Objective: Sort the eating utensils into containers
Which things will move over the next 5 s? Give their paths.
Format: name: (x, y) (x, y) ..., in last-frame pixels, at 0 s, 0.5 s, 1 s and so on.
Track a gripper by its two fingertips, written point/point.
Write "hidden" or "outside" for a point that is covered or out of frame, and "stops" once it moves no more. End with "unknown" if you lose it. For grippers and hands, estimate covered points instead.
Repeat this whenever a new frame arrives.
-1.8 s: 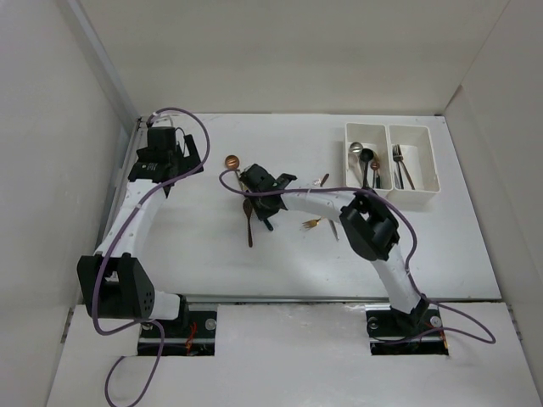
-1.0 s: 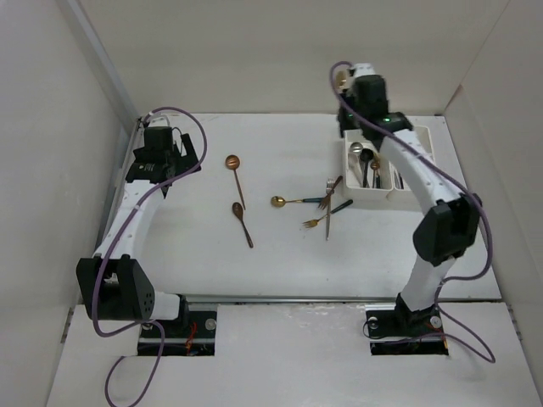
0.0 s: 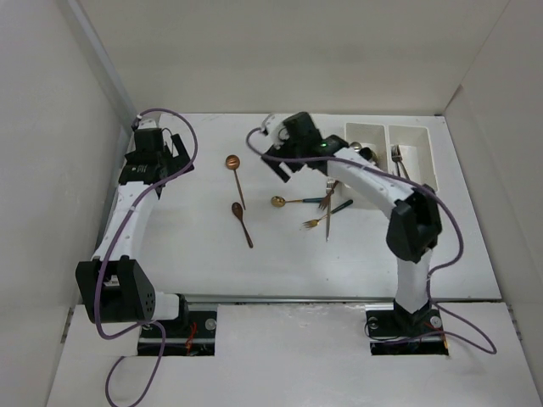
gold spoon with teal handle: (298, 201) (298, 201) (295, 195) (309, 146) (357, 155) (365, 164) (362, 165) (362, 165) (362, 165) (362, 165) hidden
copper spoon: (237, 181) (237, 181) (237, 181) (237, 181) (237, 181) (237, 181) (237, 181) (236, 181) (242, 169) (254, 134) (266, 110)
robot's left gripper: (156, 176)/(186, 164) (157, 178)/(187, 166) (157, 178)/(187, 166) (157, 178)/(187, 166) (155, 179)/(185, 166) (186, 201)/(212, 190) (223, 177)/(249, 174) (230, 189)/(244, 187) (243, 178)/(244, 178) (244, 95)/(245, 96) (262, 118)/(262, 119)
robot's right gripper: (280, 172)/(297, 152) (300, 207)/(313, 189) (305, 202)/(305, 202) (294, 167)/(295, 167) (371, 143)/(373, 143) (361, 159)/(380, 160) (365, 155)/(387, 157) (368, 156)/(390, 158) (351, 158)/(373, 155) (292, 141)/(310, 130) (284, 112)/(294, 103)

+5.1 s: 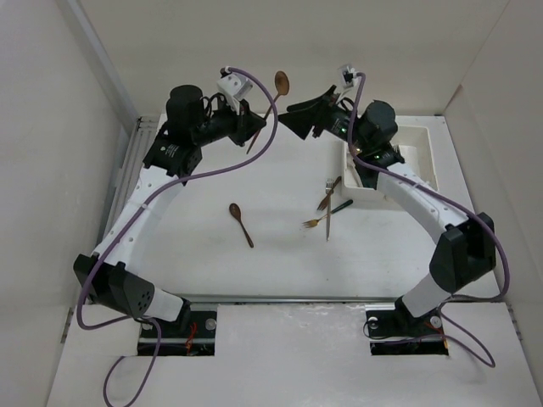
copper spoon: (268, 112) (271, 120) (269, 122) (336, 135) (361, 163) (362, 164) (362, 165) (362, 165) (362, 165) hidden hidden
dark wooden spoon: (242, 225) (242, 225) (242, 225) (242, 225) (242, 225) (242, 225) (238, 227) (243, 208) (247, 135) (255, 103) (260, 113)
robot's left gripper: (264, 119)/(265, 120) (267, 127)/(268, 128) (257, 119)/(281, 138) (223, 136)/(254, 146) (204, 156)/(236, 163) (212, 208)/(239, 206) (226, 227)/(243, 224) (240, 224)/(242, 224) (248, 108)/(249, 108) (261, 103)/(262, 104) (262, 110)/(264, 111)
robot's right gripper: (278, 115)/(286, 107) (268, 115)/(272, 111) (264, 115)/(264, 114) (358, 112)/(358, 112) (358, 162)/(370, 161) (349, 132)/(374, 129) (357, 154)/(383, 152) (364, 149)/(393, 147) (302, 137)/(327, 121) (257, 132)/(274, 118) (252, 129)/(252, 129)

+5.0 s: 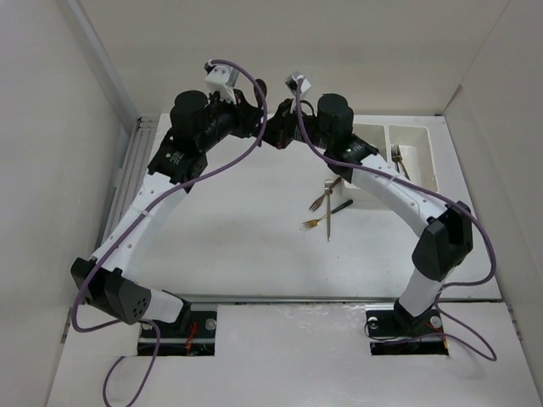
dark wooden spoon: (260, 113) (350, 104) (359, 157) hidden (362, 158) stops
silver fork: (328, 209) (328, 209) (328, 209) (328, 209) (328, 209) (328, 209) (327, 208) (304, 216) (276, 208) (344, 141) (393, 129)
brown wooden fork: (326, 193) (326, 193) (326, 193) (326, 193) (326, 193) (326, 193) (320, 191) (294, 197) (281, 192) stops
robot's left gripper: (262, 110)/(264, 111) (230, 137)/(261, 140) (202, 165)/(234, 164) (198, 172)/(230, 171) (198, 170)/(230, 170) (198, 170)/(230, 170) (194, 170)/(226, 168) (190, 169)/(223, 167) (189, 168)/(222, 166) (186, 167)/(218, 164) (180, 168)/(213, 164)
robot's right gripper: (252, 129)/(252, 129) (340, 120)/(341, 120) (356, 160)/(371, 161) (330, 177)/(346, 161) (320, 193)/(328, 188) (325, 201)/(333, 200) (325, 199)/(325, 199) (293, 211)/(293, 211) (262, 202)/(262, 202) (288, 164)/(288, 164) (416, 105)/(416, 105)

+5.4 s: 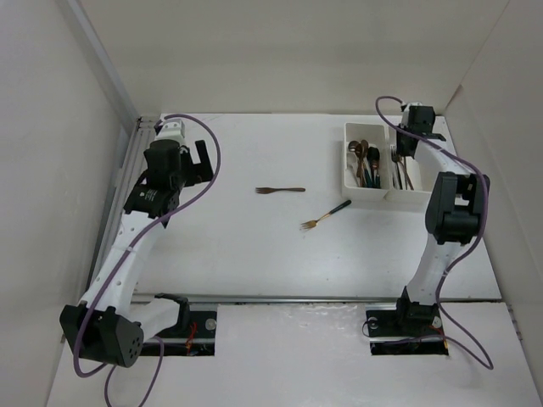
brown wooden fork: (280, 190) (280, 190) (280, 190) (280, 190) (342, 128) (394, 94) (400, 166) stops
robot's right gripper: (404, 150)/(405, 150) (384, 133)/(408, 127) (269, 183)/(282, 164) (283, 194)/(290, 184) (282, 188)/(282, 188) (405, 94)/(405, 94) (397, 164)/(412, 164) (364, 148)/(386, 133) (323, 228)/(324, 206) (329, 219)/(331, 199) (334, 210)/(334, 206)

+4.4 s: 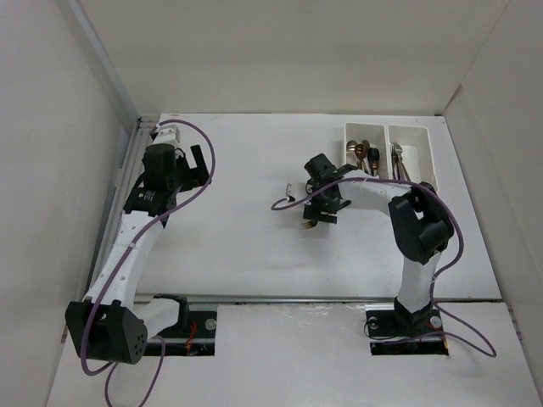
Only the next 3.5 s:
gold fork with dark green handle: (327, 215) (325, 208) (301, 188) (361, 109) (399, 155) (405, 167) stops
robot's left gripper: (175, 177)/(206, 170) (174, 177)/(206, 170) (174, 177)/(206, 170) (173, 177)/(204, 171) (170, 178)/(202, 170) (170, 178)/(201, 170) (165, 185)/(195, 176) (163, 191)/(193, 181)
robot's right gripper: (328, 221)/(330, 200) (335, 211)/(335, 205) (305, 206)/(305, 206) (356, 115)/(356, 115) (408, 162)/(408, 162) (416, 139)/(447, 140) (496, 151)/(527, 176) (514, 159)/(541, 191)

